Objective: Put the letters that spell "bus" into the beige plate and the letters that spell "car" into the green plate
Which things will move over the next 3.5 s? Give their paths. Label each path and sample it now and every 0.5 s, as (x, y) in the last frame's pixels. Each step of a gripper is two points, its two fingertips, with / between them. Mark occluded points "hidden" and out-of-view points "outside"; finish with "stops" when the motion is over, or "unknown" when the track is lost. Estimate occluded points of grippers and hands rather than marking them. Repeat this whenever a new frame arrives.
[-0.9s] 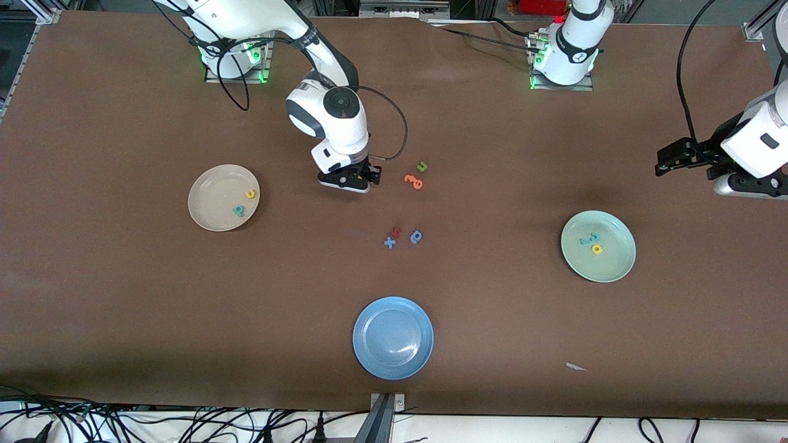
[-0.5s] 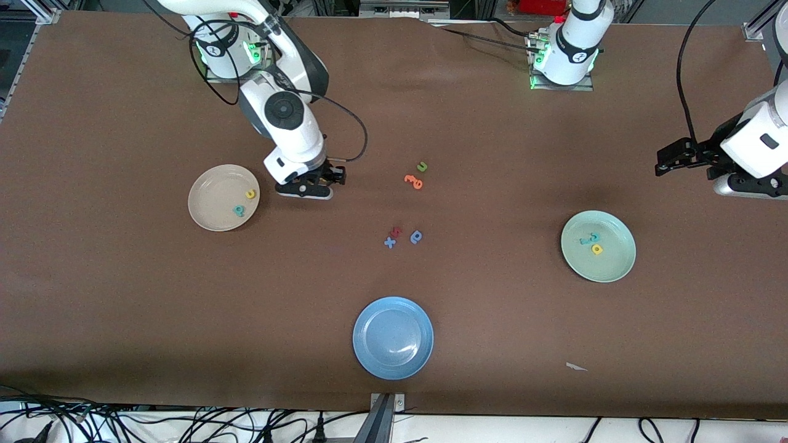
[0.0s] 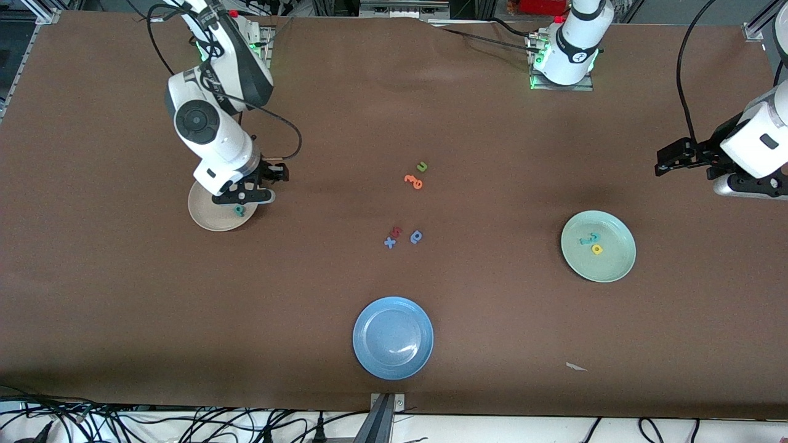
robot's right gripper: (260, 184)/(272, 183) (223, 190)/(234, 188) (215, 193)/(231, 190) (204, 195)/(236, 189) (176, 198)/(212, 193) (141, 186)/(182, 184) (93, 168)/(140, 168) (85, 164)/(132, 165)

